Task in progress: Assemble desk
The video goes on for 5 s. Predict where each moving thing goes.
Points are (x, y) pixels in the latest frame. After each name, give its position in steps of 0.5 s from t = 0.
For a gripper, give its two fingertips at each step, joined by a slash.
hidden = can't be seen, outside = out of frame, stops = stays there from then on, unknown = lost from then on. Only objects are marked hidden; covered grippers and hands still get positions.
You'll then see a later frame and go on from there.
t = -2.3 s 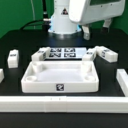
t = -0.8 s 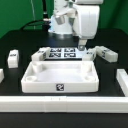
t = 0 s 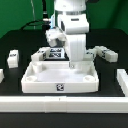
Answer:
white square tabletop: (60, 77) (60, 77) (65, 78) (68, 78) (73, 80) (81, 83) (84, 85) stops
gripper: (71, 66)/(67, 58) (71, 72)/(67, 63) (69, 69)/(68, 65) (68, 67)/(68, 66) (75, 68)/(75, 67) (84, 72)/(84, 72) (88, 75)/(88, 74) (88, 76)/(87, 73) (87, 71)/(86, 63) (103, 58)/(104, 52) (109, 58)/(110, 52)

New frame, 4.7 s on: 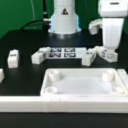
gripper: (110, 58)/(110, 51) (109, 58)/(110, 52) (108, 55)/(120, 50) (108, 53)/(125, 50) (112, 52)/(127, 49) (106, 51)/(121, 49) (103, 51)/(119, 49) (107, 54)/(122, 52) (104, 58)/(119, 56) (104, 60)/(117, 58) (108, 59)/(114, 58)

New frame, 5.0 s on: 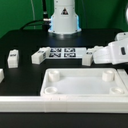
white table leg with tags: (106, 54) (108, 44) (108, 40) (108, 42) (110, 43) (116, 41) (119, 44) (120, 41) (122, 44) (124, 54) (124, 61)
gripper: (108, 59)/(114, 58) (111, 50)/(119, 49) (111, 44)/(118, 42) (109, 40)/(118, 39) (112, 41)/(120, 40) (115, 29)/(125, 28) (117, 29)/(127, 28) (118, 23)/outside (120, 25)/outside (123, 32)/outside (125, 39)/outside

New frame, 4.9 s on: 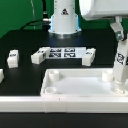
white table leg with tags: (124, 60) (122, 64) (122, 65) (122, 66) (122, 68) (122, 68) (123, 69) stops
gripper: (124, 38)/outside (122, 43)/outside (121, 45)/outside (124, 47)/outside (125, 47)/outside (122, 49)/outside (125, 49)/outside (119, 50)/outside (118, 37)/outside (117, 40)/outside (116, 43)/outside

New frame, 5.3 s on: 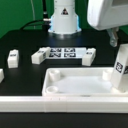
white table leg with tags: (123, 69) (123, 69) (123, 69) (123, 69) (123, 69) (122, 69) (121, 68) (119, 68) (118, 68) (119, 70) (122, 70)
gripper: (118, 44)/outside (118, 46)/outside (113, 54)/outside (115, 57)/outside (120, 59)/outside (121, 60)/outside (117, 59)/outside (113, 57)/(126, 58) (112, 57)/(124, 60) (115, 57)/(123, 60) (124, 56)/outside

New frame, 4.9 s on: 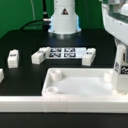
white table leg with tags: (122, 70) (121, 69) (121, 69) (121, 69) (121, 69) (122, 69) (121, 70) (120, 70) (120, 70) (120, 70) (119, 70)
gripper: (123, 56)/(127, 60) (119, 53)/outside (115, 54)/outside (110, 56)/outside (110, 58)/outside (116, 58)/outside (115, 59)/outside (115, 58)/(127, 60) (118, 58)/(127, 61) (114, 56)/outside (110, 56)/outside

